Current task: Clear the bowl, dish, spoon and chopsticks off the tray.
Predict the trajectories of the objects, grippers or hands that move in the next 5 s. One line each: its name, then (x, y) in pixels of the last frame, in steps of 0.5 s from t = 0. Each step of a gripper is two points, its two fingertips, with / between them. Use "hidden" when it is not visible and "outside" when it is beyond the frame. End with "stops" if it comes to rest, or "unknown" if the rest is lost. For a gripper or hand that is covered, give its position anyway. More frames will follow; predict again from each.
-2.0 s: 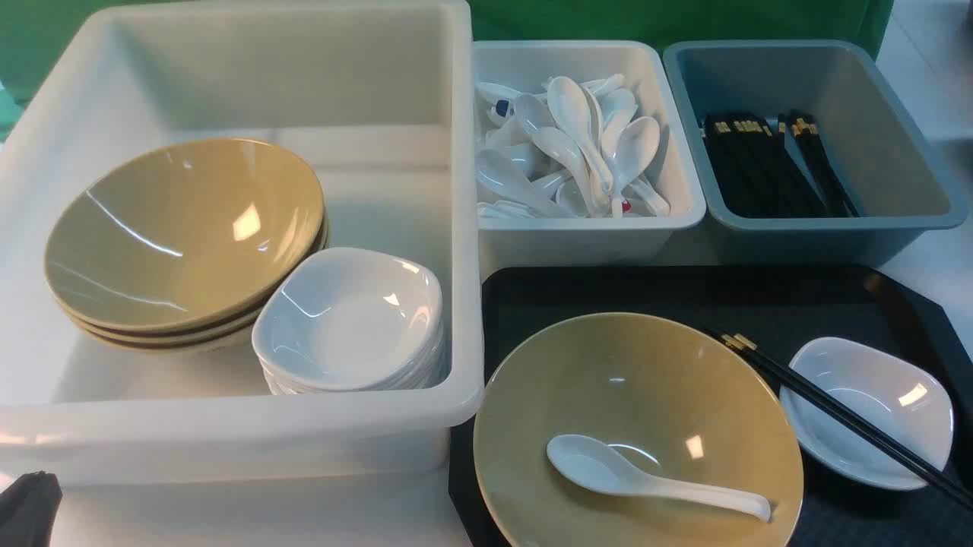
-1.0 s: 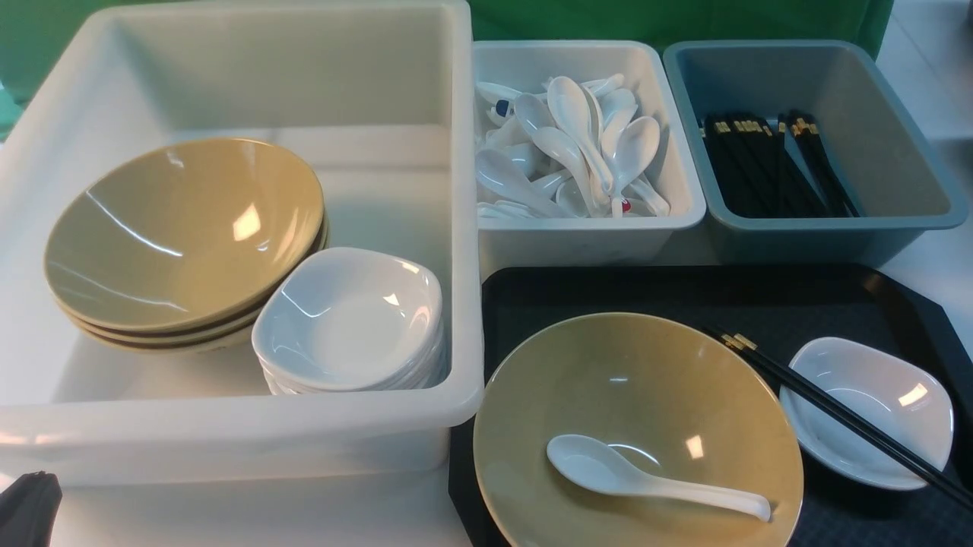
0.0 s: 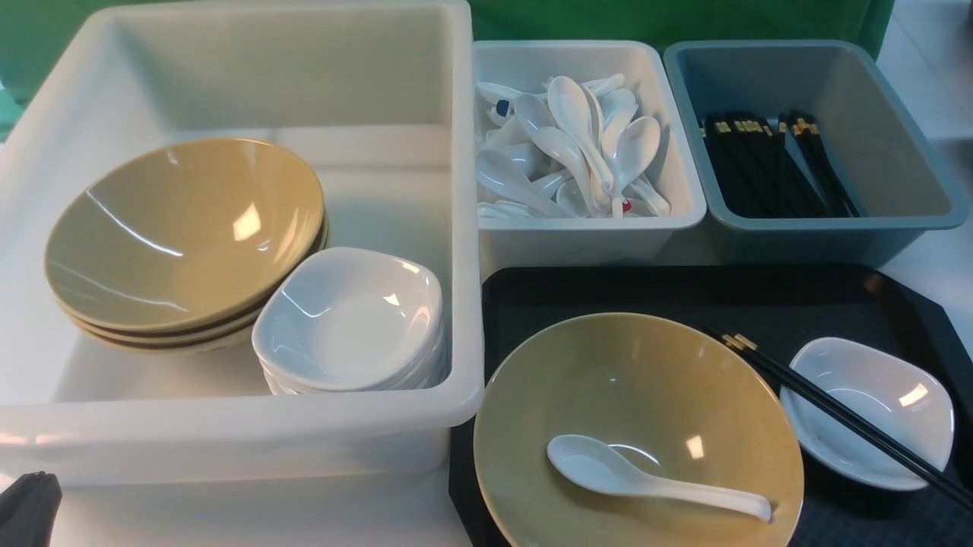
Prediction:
pair of black chopsticks: (853, 422) (853, 422) (853, 422) (853, 422) (853, 422) (853, 422) (853, 422) (860, 384) (897, 193) (841, 109) (749, 158)
robot's left gripper: (45, 497)/(45, 497) (30, 497)/(31, 497) (14, 474)/(15, 474) (15, 423)/(15, 423) outside (183, 367)/(184, 367) (438, 437)/(438, 438) (443, 435)/(443, 435) (441, 439)/(441, 440) (494, 370)/(495, 371) (468, 371)/(468, 371)
robot's right gripper: outside outside outside outside outside (956, 326)/(960, 323) (869, 378)/(899, 351) (826, 412)/(845, 388) (907, 253)/(923, 242) outside (796, 74)/(852, 70)

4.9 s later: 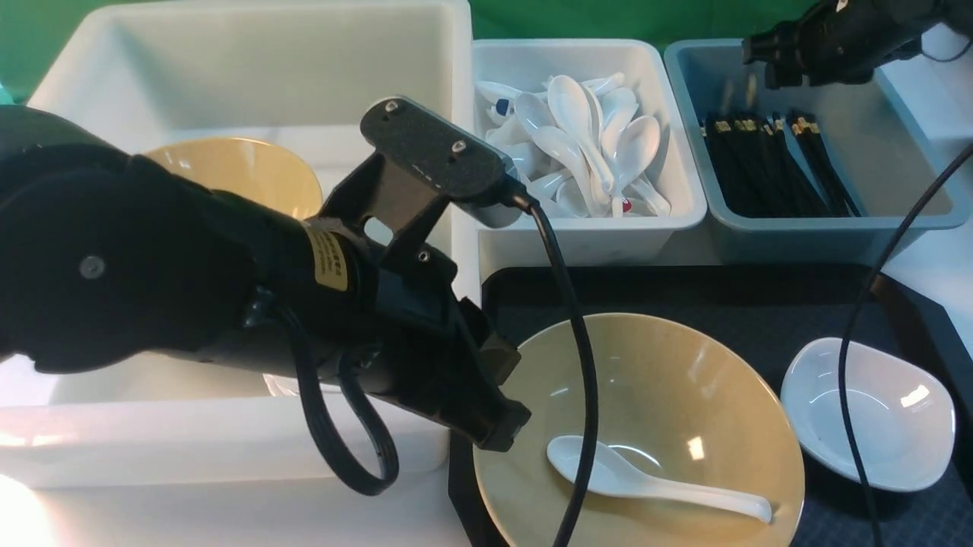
pair of black chopsticks: (746, 153) (754, 170) (756, 173) (756, 173) (756, 173) (756, 173) (756, 173) (756, 173) (756, 173) hidden hidden
white soup spoon: (649, 477) (649, 477) (649, 477) (643, 437) (638, 201) (617, 61) (584, 119) stops
large tan bowl: (638, 444) (638, 444) (638, 444) (638, 444) (638, 444) (638, 444) (640, 444) (649, 447) (658, 450) (468, 353) (265, 249)
robot's left gripper: (502, 366)/(502, 367) (339, 408)/(340, 408) (354, 422)/(354, 423) (354, 423)/(354, 423) (357, 418)/(357, 419) (377, 383)/(378, 383) (485, 343)/(496, 353) (578, 302)/(619, 359) (588, 355)/(603, 376) (592, 196)/(594, 197) (96, 131)/(99, 130)
robot's right gripper: (795, 68)/(837, 70) (794, 69)/(850, 45) (688, 450)/(707, 395) (686, 502)/(695, 474) (701, 143)/(713, 128) (625, 41)/(676, 32) outside outside outside (955, 308)/(964, 300) (641, 244)/(643, 238)

